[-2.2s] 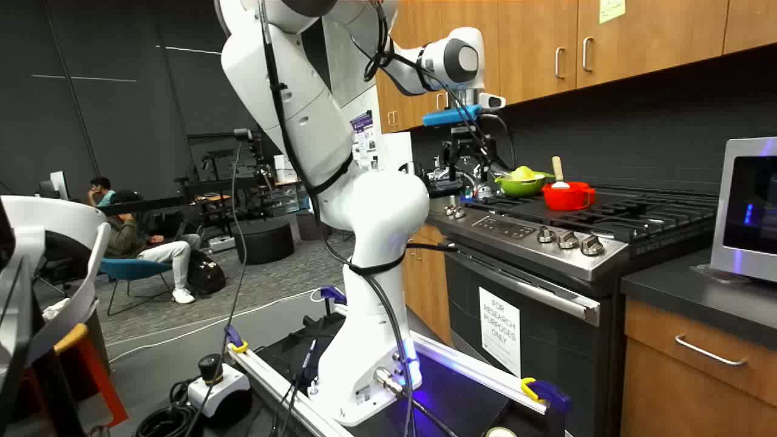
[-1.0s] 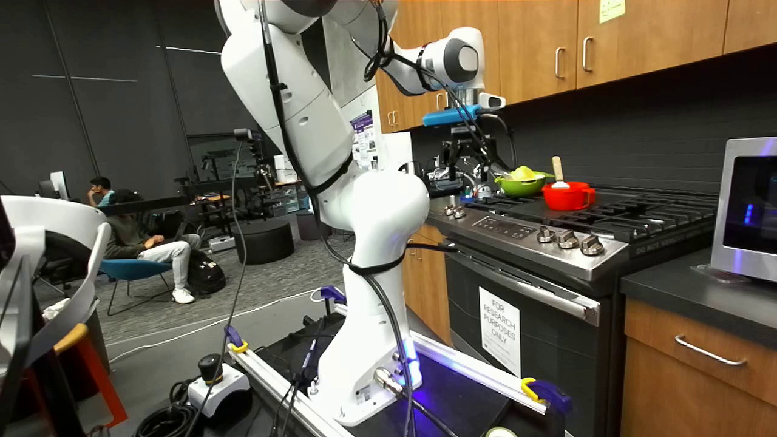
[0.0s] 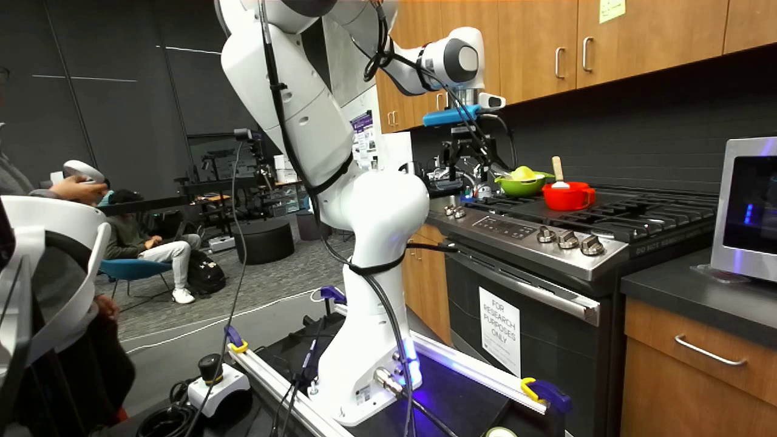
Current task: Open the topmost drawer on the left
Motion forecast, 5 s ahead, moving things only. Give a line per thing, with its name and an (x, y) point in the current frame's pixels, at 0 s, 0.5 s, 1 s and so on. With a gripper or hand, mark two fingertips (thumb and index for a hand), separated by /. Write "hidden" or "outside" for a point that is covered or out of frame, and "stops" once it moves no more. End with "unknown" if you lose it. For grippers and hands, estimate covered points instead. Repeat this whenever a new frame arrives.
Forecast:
hand on the left: (87, 177)/(107, 186) (100, 176)/(121, 184) (109, 177)/(130, 186) (87, 195)/(106, 204) (73, 230)/(92, 241) (63, 257)/(85, 272) (51, 265)/(76, 277) (33, 273)/(54, 283) (44, 262)/(69, 273) (50, 255)/(75, 266) (51, 253)/(73, 262)
hand on the right: (107, 312)/(117, 323) (129, 302)/(141, 311) (147, 295)/(160, 302) (141, 301)/(153, 309) (148, 298)/(160, 306) stops
gripper: (482, 182)/(453, 181) (482, 182)/(453, 181) (482, 182)/(453, 181) (487, 204)/(457, 201) (500, 233)/(471, 224) (508, 264)/(483, 250) (520, 288)/(496, 272) (542, 303)/(513, 285) (559, 326)/(521, 305) (580, 309)/(533, 297) (574, 286)/(530, 281)

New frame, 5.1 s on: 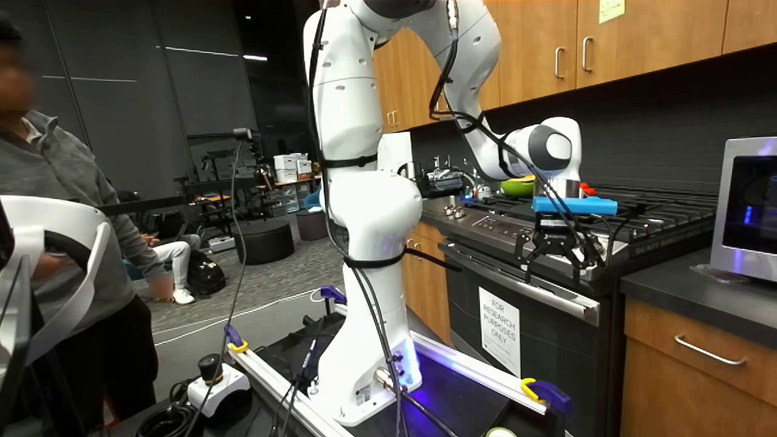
hand on the left: (51, 252)/(73, 261) (61, 230)/(82, 240) (73, 211)/(94, 220) (101, 207)/(123, 216) (90, 211)/(112, 220) (84, 217)/(105, 227) (99, 235)/(121, 242) (94, 248)/(119, 256) (84, 260)/(112, 269) (77, 269)/(109, 279) (68, 276)/(103, 283)
gripper: (574, 286)/(530, 282) (593, 296)/(548, 295) (611, 288)/(564, 291) (611, 288)/(565, 291) (624, 283)/(583, 293) (628, 294)/(591, 306) (634, 305)/(597, 318) (624, 307)/(590, 318) (632, 327)/(597, 336) (638, 342)/(605, 351) (652, 356)/(614, 363)

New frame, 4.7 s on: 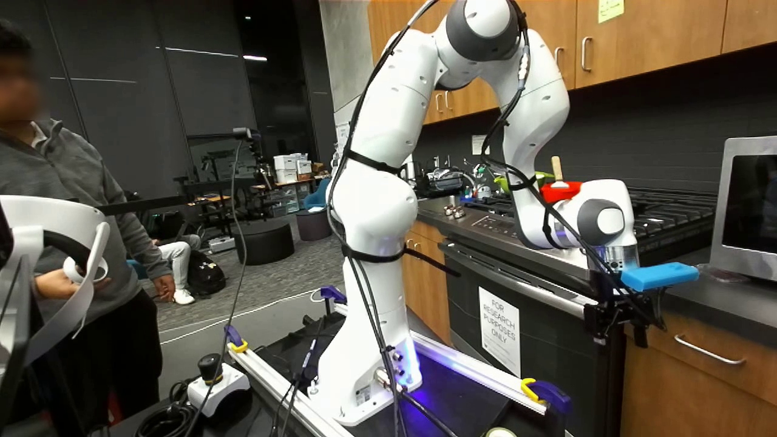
hand on the left: (75, 272)/(108, 282) (66, 277)/(101, 282) (68, 262)/(104, 257) (60, 254)/(92, 251) (52, 245)/(81, 245) (44, 243)/(71, 245) (52, 246)/(79, 247) (68, 262)/(106, 256) (67, 269)/(106, 263) (80, 273)/(116, 264) (92, 282)/(126, 276)
gripper: (640, 347)/(607, 355) (660, 361)/(619, 367) (672, 362)/(628, 368) (692, 347)/(645, 357) (690, 342)/(639, 351) (680, 328)/(629, 341) (655, 309)/(617, 330) (659, 298)/(625, 321) (650, 316)/(615, 336) (677, 332)/(636, 350) (697, 323)/(656, 343)

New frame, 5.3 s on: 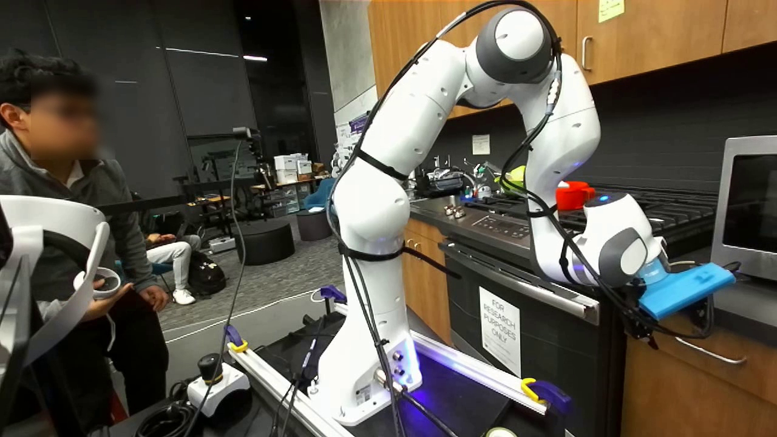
hand on the left: (97, 289)/(130, 285) (84, 276)/(119, 274) (71, 264)/(109, 263) (67, 259)/(104, 256) (78, 269)/(113, 262) (89, 278)/(124, 270) (98, 284)/(133, 275) (81, 287)/(113, 283) (55, 290)/(81, 293) (36, 295)/(62, 301) (26, 299)/(48, 307)
gripper: (697, 327)/(656, 346) (697, 327)/(658, 347) (678, 346)/(638, 362) (663, 348)/(623, 363) (686, 337)/(644, 354) (685, 331)/(645, 350) (686, 342)/(646, 360) (705, 349)/(665, 369) (704, 350)/(662, 368) stops

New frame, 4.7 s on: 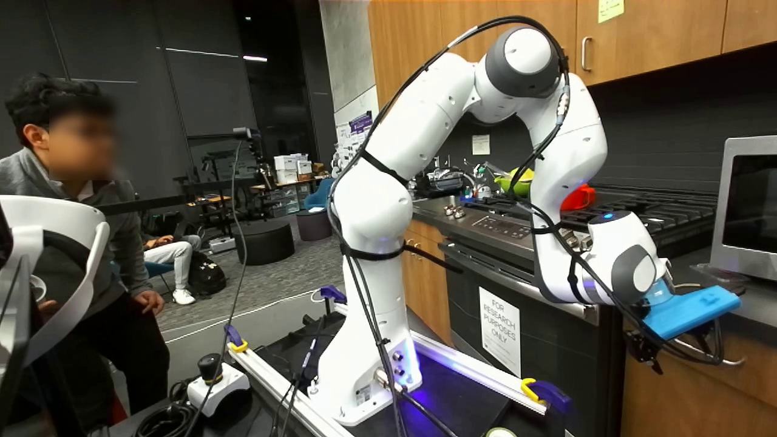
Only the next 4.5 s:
wooden drawer with metal handle: (704, 348) (702, 352) (698, 356) (694, 360) (687, 365) (680, 371) (675, 374) stops
hand on the left: (33, 297)/(58, 302) (23, 300)/(43, 309) outside outside outside outside outside outside outside outside
hand on the right: (140, 305)/(154, 314) (141, 306)/(155, 316) (141, 309)/(156, 318) (142, 313)/(157, 320) (141, 316)/(156, 322) (142, 318)/(157, 323) (148, 317)/(162, 321) (152, 315)/(165, 319) stops
gripper: (703, 352)/(661, 371) (699, 356)/(656, 373) (685, 364)/(640, 380) (675, 370)/(628, 384) (661, 378)/(617, 394) (642, 389)/(600, 407) (631, 396)/(589, 414) (632, 397)/(590, 415) outside outside

